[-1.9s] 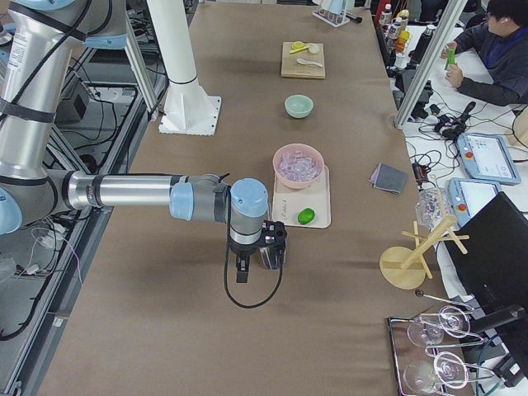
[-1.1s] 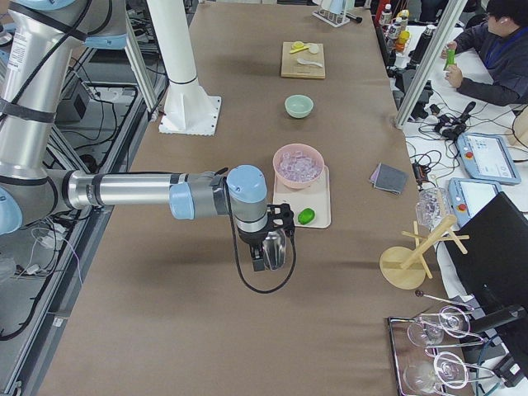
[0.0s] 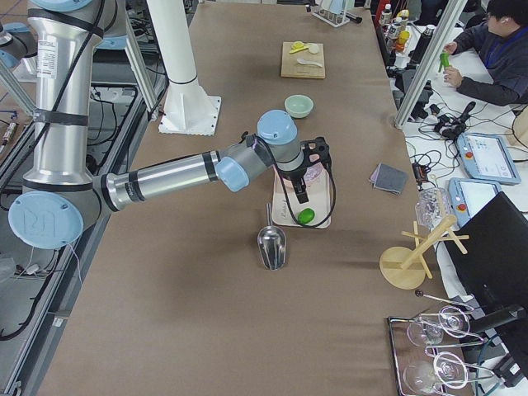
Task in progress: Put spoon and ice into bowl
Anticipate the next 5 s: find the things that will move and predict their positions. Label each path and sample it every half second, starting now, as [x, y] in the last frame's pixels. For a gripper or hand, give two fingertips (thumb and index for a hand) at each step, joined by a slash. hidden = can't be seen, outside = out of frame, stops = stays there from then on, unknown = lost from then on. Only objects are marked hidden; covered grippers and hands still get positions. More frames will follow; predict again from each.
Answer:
white spoon: [309, 63] [309, 63] [309, 63] [309, 63] [309, 63] [310, 62] [311, 62] [312, 64] [310, 80] [300, 95] [302, 100]
green handheld tool: [444, 61] [443, 61] [442, 63] [440, 65] [438, 67] [437, 68] [436, 69] [436, 70] [435, 71] [433, 77] [435, 75]
hand on the right: [450, 67]/[444, 69] [450, 67]/[444, 69] [448, 68]/[442, 71] [446, 69]/[439, 72] [443, 71]/[437, 74] stops
robot's left gripper: [313, 2]/[308, 8] [314, 27]/[310, 33] [317, 45]/[313, 52] [315, 55]/[312, 61] [314, 59]/[311, 64] [313, 61]/[311, 64] [313, 61]/[313, 63] [317, 62]/[317, 63] [314, 79]/[315, 80] [304, 94]/[305, 94] [300, 90]/[303, 92]
robot's right gripper: [297, 176]/[304, 201] [301, 167]/[304, 189] [300, 168]/[301, 188] [299, 169]/[300, 188] [299, 169]/[300, 188] [298, 169]/[300, 188] [298, 169]/[300, 188] [298, 168]/[299, 188] [302, 161]/[299, 180] [301, 156]/[297, 175] [301, 155]/[297, 173]

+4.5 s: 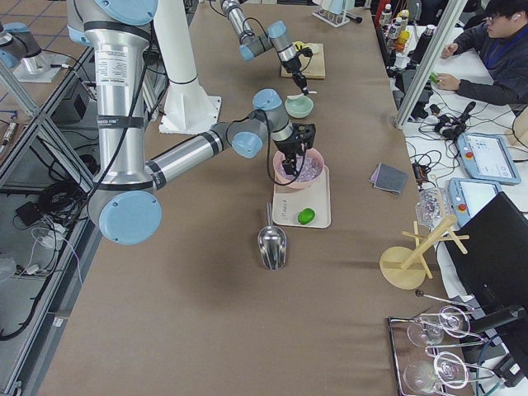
clear ice cube: [297, 167] [297, 167] [297, 167] [297, 167] [297, 167] [297, 167] [298, 163] [300, 148] [303, 133] [302, 122] [298, 114]
green handheld tool: [433, 78] [435, 75] [437, 72] [440, 66] [442, 63] [444, 61] [445, 60] stops
hand on the right: [441, 74]/[434, 78] [441, 74]/[434, 78] [442, 73]/[435, 77] [445, 68]/[439, 71] [448, 66]/[442, 68] [449, 65]/[443, 68] [449, 66]/[443, 68] [451, 66]/[445, 68] stops
robot's left gripper: [304, 94]/[305, 94] [300, 90]/[302, 92] [303, 55]/[303, 62] [307, 40]/[305, 47] [307, 39]/[305, 46] [307, 39]/[305, 46] [307, 39]/[305, 46] [307, 39]/[305, 46] [313, 25]/[308, 32] [319, 3]/[313, 10] outside/[310, 6]
robot's right gripper: [301, 156]/[297, 175] [301, 155]/[297, 173] [300, 152]/[296, 167] [297, 159]/[295, 167] [298, 159]/[297, 166] [299, 160]/[298, 168] [299, 163]/[298, 169] [301, 157]/[300, 162] [306, 134]/[306, 138] [303, 115]/[303, 120] [301, 107]/[300, 110]

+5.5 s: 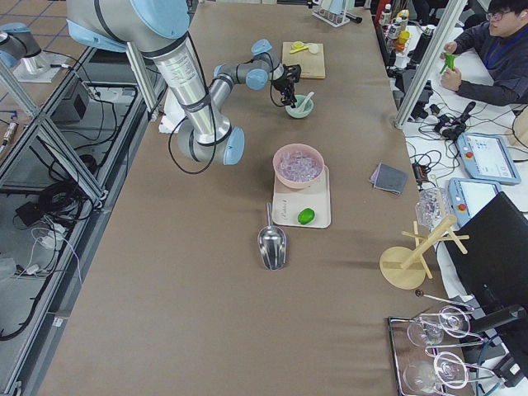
robot's left gripper: outside/[309, 6] [312, 0]/[307, 7] outside/[299, 4] outside/[287, 0] outside stops
robot's right gripper: [295, 103]/[294, 108] [300, 94]/[297, 107] [315, 102]/[312, 116] [324, 119]/[323, 133] [316, 139]/[319, 153] [295, 181]/[302, 199] [258, 232]/[265, 255] [239, 256]/[241, 282] [238, 254]/[239, 281] [238, 248]/[240, 276] [238, 249]/[239, 277]

